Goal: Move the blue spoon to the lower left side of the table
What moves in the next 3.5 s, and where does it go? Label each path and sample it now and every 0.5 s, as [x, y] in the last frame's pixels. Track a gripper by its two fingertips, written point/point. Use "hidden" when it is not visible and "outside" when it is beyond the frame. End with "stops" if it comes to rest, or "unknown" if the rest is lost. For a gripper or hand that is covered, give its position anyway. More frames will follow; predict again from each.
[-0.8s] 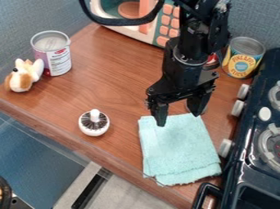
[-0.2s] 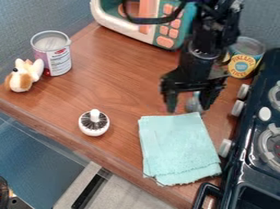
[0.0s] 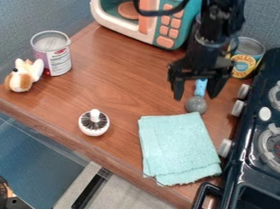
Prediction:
blue-handled spoon with grey bowl: [198, 97] [198, 97] [202, 96] [192, 93] [143, 85] [87, 80] [61, 97] [54, 106]
black robot gripper: [178, 99]/[212, 98] [183, 92]/[215, 93] [192, 94]/[211, 94] [183, 93]/[197, 92] [131, 85]/[145, 81] [73, 82]/[87, 74] [48, 100]/[61, 91] [42, 110]/[56, 101]

